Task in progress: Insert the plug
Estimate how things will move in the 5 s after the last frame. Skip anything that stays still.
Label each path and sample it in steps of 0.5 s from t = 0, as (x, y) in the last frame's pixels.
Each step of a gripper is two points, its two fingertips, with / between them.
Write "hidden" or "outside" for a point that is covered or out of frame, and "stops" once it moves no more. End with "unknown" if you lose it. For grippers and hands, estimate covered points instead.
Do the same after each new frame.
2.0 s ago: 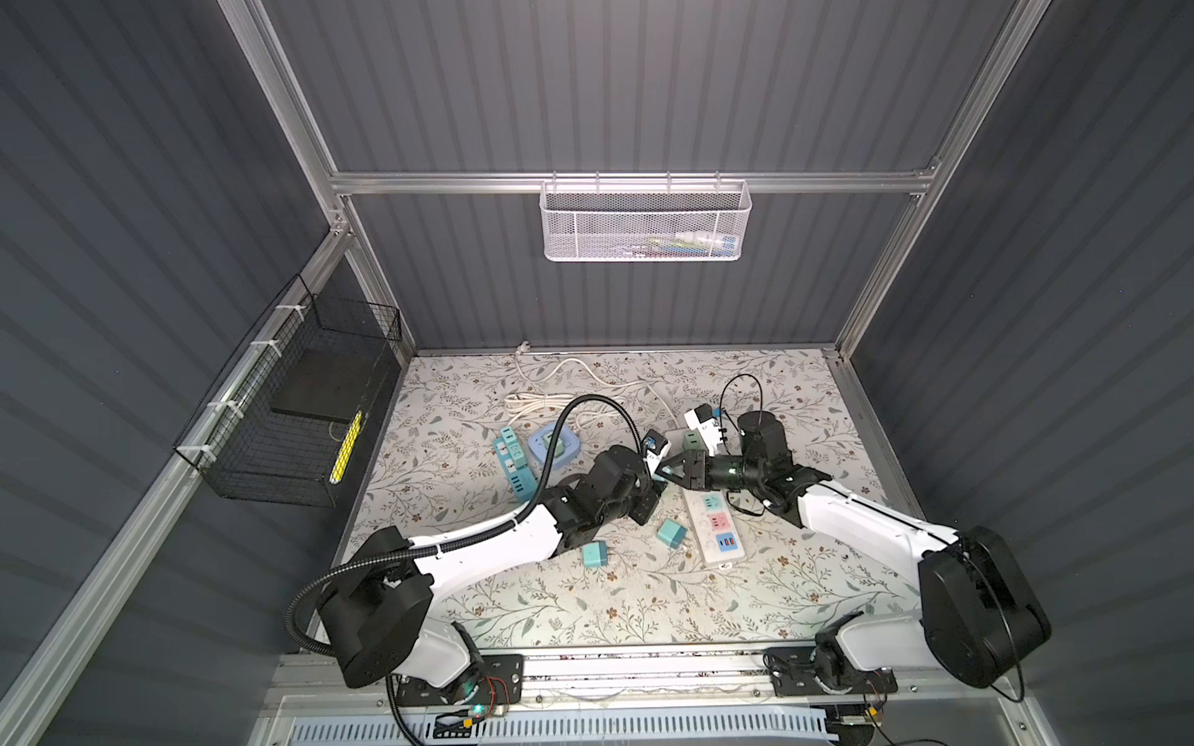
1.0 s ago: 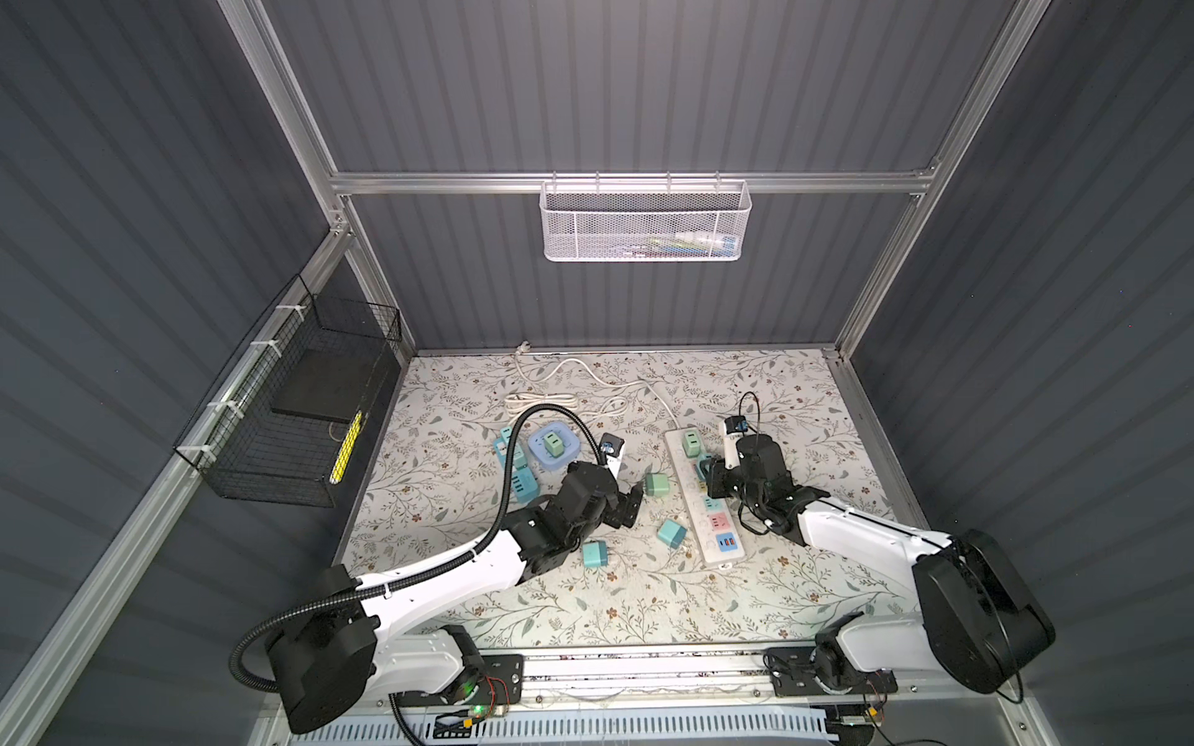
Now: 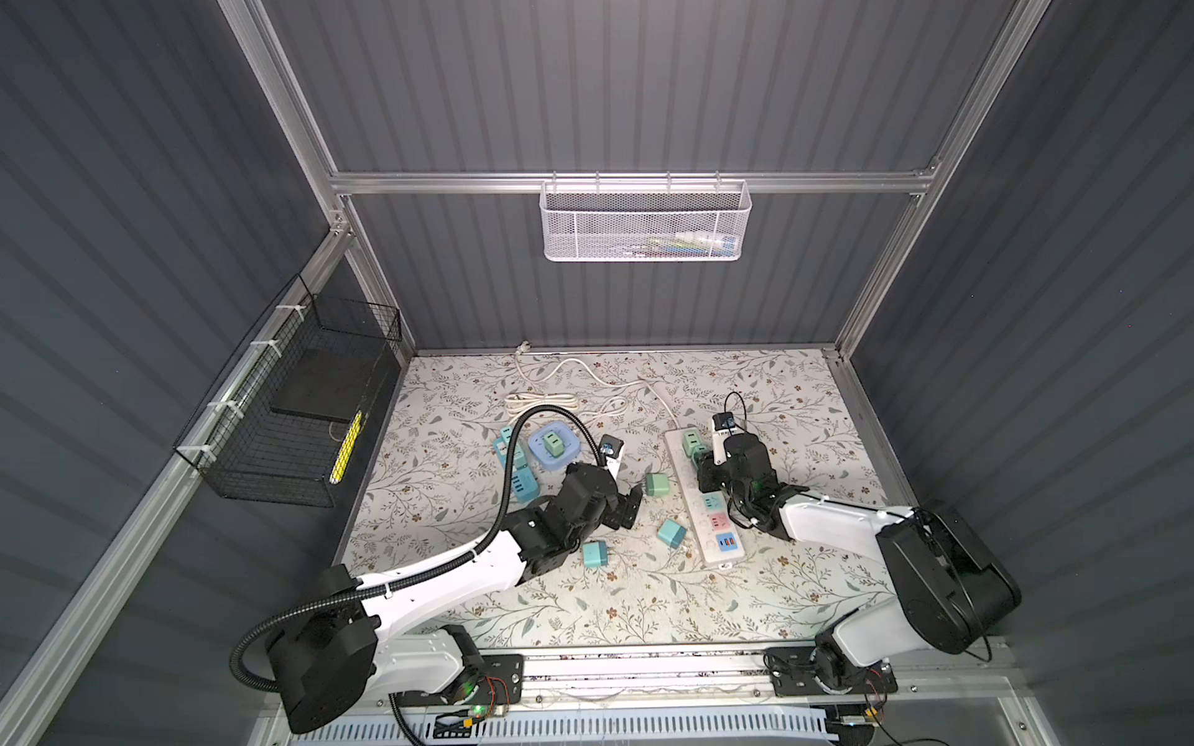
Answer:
robot's left gripper: (598, 468)/(641, 487) (597, 469)/(640, 489) (596, 469)/(639, 489) (596, 470)/(638, 490) (596, 469)/(638, 489) (589, 478)/(631, 497) (584, 473)/(628, 492) (576, 475)/(622, 493) (576, 481)/(621, 499) (597, 482)/(636, 495) (631, 508)/(673, 517)
robot's right gripper: (695, 456)/(706, 454) (691, 456)/(702, 453) (691, 452)/(702, 450) (691, 454)/(703, 452) (693, 456)/(705, 455) (690, 461)/(702, 460) (681, 464)/(698, 462) (680, 436)/(709, 432) (692, 448)/(718, 446) (696, 454)/(727, 453) (715, 439)/(759, 444)

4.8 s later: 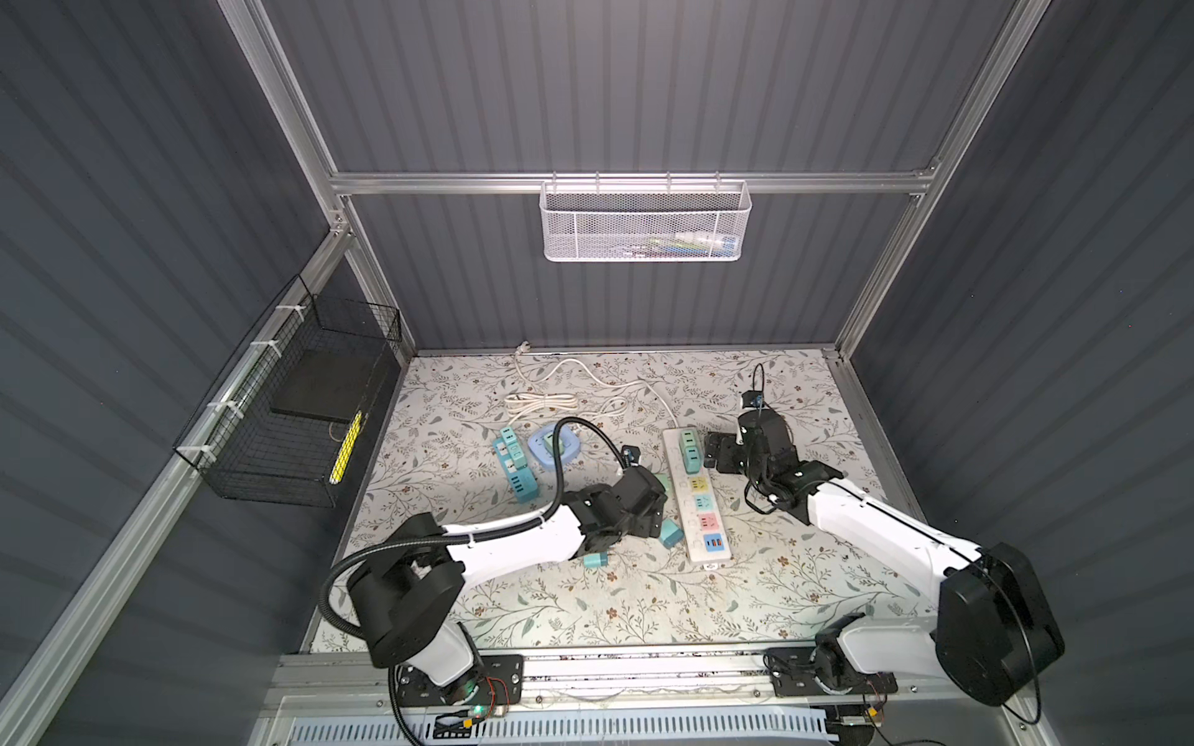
teal plug adapter: (668, 533) hidden hidden hidden hidden hidden hidden hidden hidden hidden (671, 492)
robot's left gripper: (615, 501)/(657, 509) (632, 519)/(673, 529) (635, 519)/(677, 528) (641, 521)/(683, 530) (631, 525)/(670, 534) (635, 515)/(670, 531) (636, 527)/(664, 543) (638, 528)/(661, 543) (642, 531)/(659, 543) (652, 499)/(669, 512) (657, 485)/(674, 500)
robot's right gripper: (706, 439)/(748, 442) (718, 443)/(763, 448) (716, 444)/(761, 449) (717, 448)/(762, 453) (717, 449)/(761, 454) (716, 453)/(759, 458) (735, 444)/(773, 452) (730, 444)/(764, 451) (729, 446)/(761, 453) (710, 464)/(733, 468) (676, 478)/(691, 478)

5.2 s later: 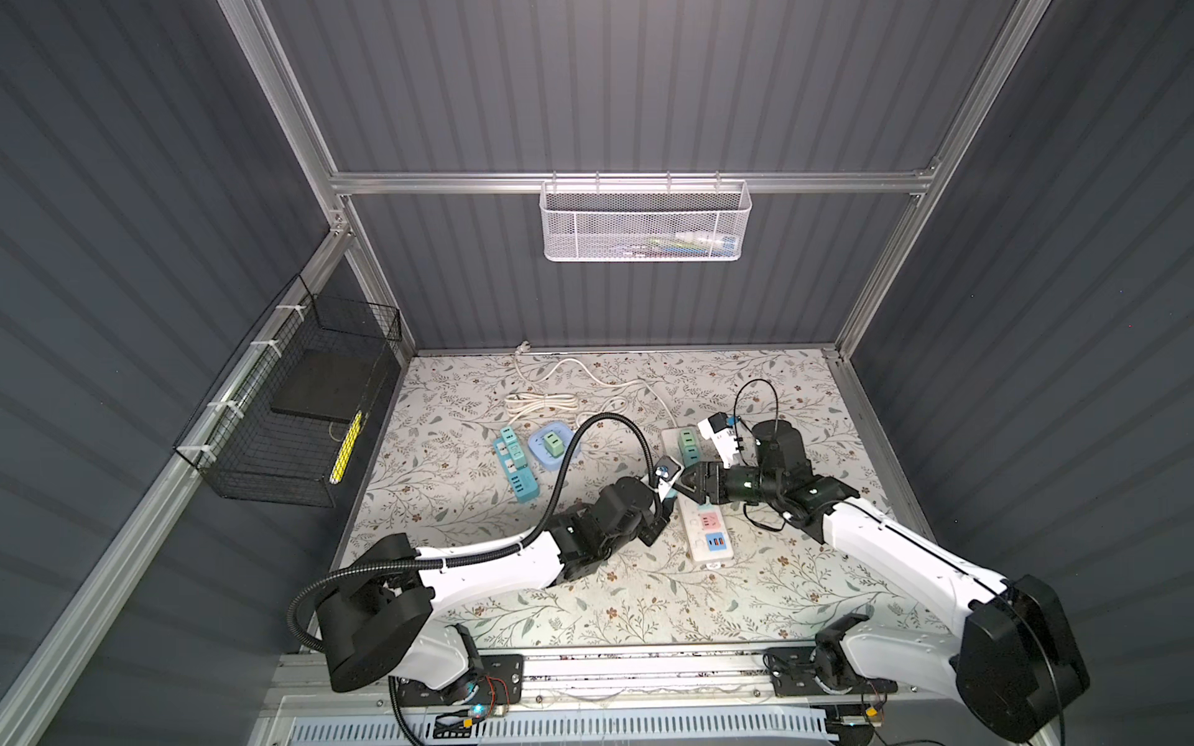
teal plug adapter: (672, 490) (672, 490) (682, 483) (713, 484) (706, 479) (702, 476) (696, 476) hidden hidden (692, 476) (692, 476)
robot's left gripper: (658, 484)/(674, 499) (658, 484)/(674, 499) (624, 460)/(667, 489) (586, 469)/(635, 488) (584, 472)/(634, 490) (581, 476)/(631, 494) stops
robot's right gripper: (667, 481)/(681, 480) (661, 486)/(667, 485) (684, 476)/(693, 475) (707, 477)/(719, 475) (700, 471)/(711, 470) (696, 471)/(707, 470) (691, 471)/(702, 469) (686, 472)/(698, 470) (675, 467)/(702, 464) (690, 449)/(719, 448) (694, 465)/(721, 465)

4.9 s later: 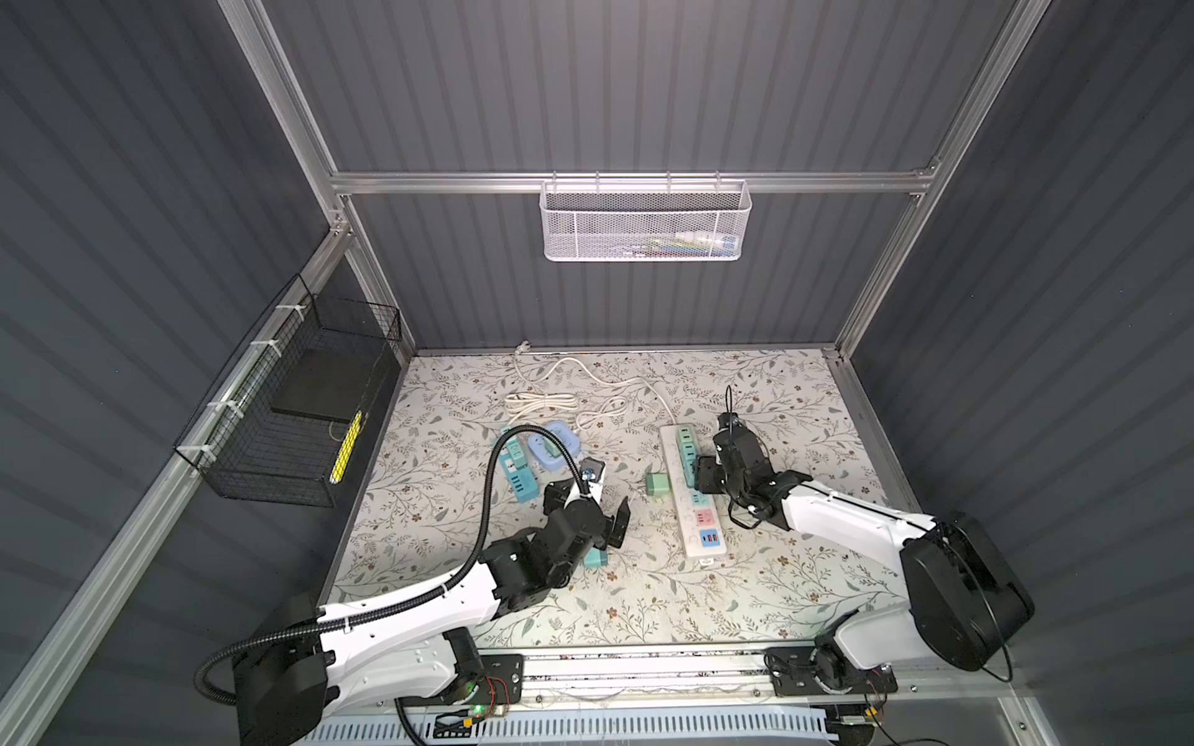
robot's left gripper: (576, 481)/(625, 499) (554, 483)/(606, 492) (519, 492)/(572, 491) (519, 493)/(572, 491) (521, 494)/(573, 492) (523, 493)/(575, 491) (525, 492)/(577, 489) (526, 491)/(578, 489) (537, 490)/(588, 494) (586, 476)/(632, 493) (631, 484)/(660, 513)
robot's right gripper: (694, 465)/(721, 465) (670, 447)/(697, 444) (640, 466)/(665, 463) (642, 474)/(665, 472) (644, 480)/(667, 479) (643, 481)/(667, 479) (648, 483)/(673, 482) (646, 483)/(665, 482) (642, 516)/(666, 507) (663, 483)/(690, 476) (711, 461)/(740, 465)

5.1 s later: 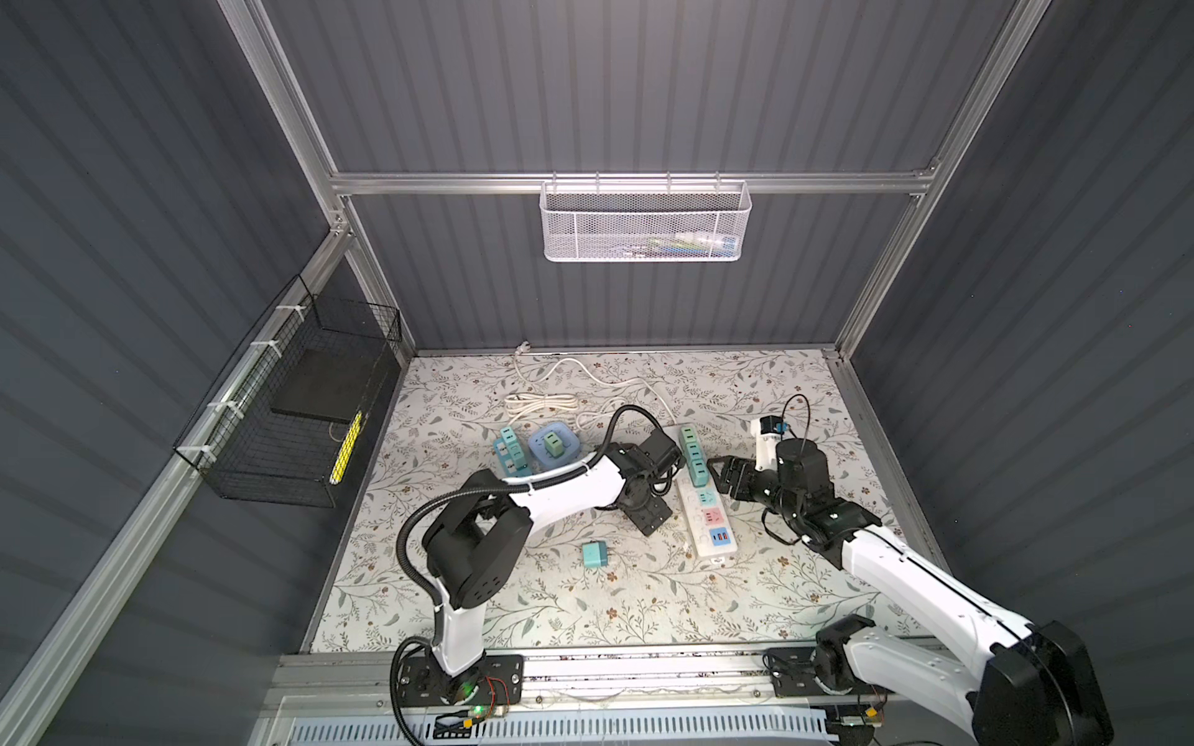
robot's left gripper: (630, 494)/(656, 523) (636, 501)/(656, 527) (642, 501)/(658, 523) (644, 503)/(655, 518) (676, 492)/(691, 509) (675, 487)/(690, 504) (666, 476)/(695, 507) (601, 466)/(647, 493) (580, 469)/(629, 489) stops
robot's right gripper: (708, 462)/(736, 466) (707, 467)/(734, 471) (708, 466)/(734, 472) (709, 468)/(733, 474) (690, 481)/(707, 483) (677, 488)/(688, 490) (677, 483)/(684, 484) (712, 484)/(722, 484) (704, 489)/(715, 487) stops

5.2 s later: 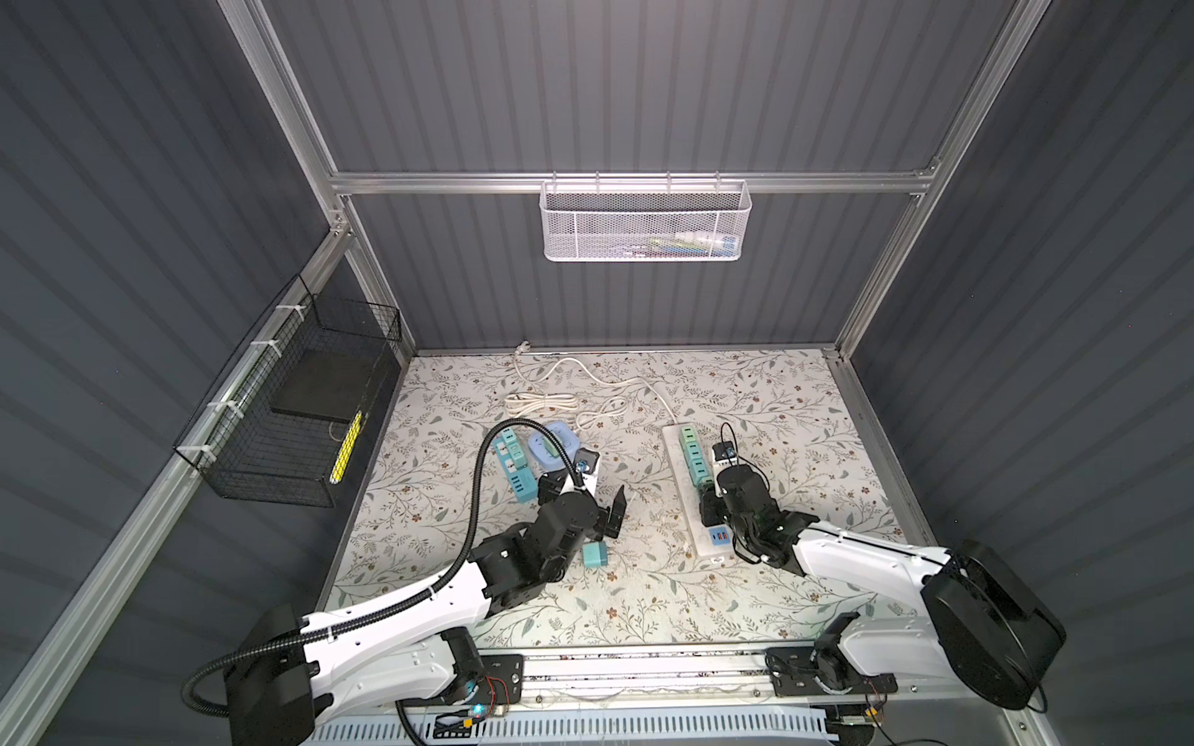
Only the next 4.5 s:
teal plug adapter: (696, 457) (694, 455) (682, 449) (664, 438) (649, 426) stops
teal plug adapter: (700, 476) (697, 473) (686, 466) (668, 454) (653, 443) stops
green plug adapter: (705, 494) (705, 494) hidden hidden hidden (655, 457) stops
white power strip: (698, 490) (696, 489) (686, 482) (668, 471) (655, 460) stops
robot's left gripper: (572, 470)/(622, 489) (571, 470)/(622, 489) (569, 474)/(619, 492) (558, 475)/(609, 493) (540, 479)/(593, 493) (542, 492)/(593, 505) (535, 511)/(584, 519) (536, 523)/(578, 529) (564, 521)/(609, 531) (570, 527)/(613, 538)
robot's right gripper: (700, 488)/(712, 485) (698, 489)/(710, 486) (688, 482)/(700, 481) (656, 462)/(668, 460) (643, 469)/(663, 464) (655, 442)/(681, 439) (660, 457)/(685, 453) (667, 444)/(694, 441) (675, 461)/(703, 457) (678, 460)/(710, 456)

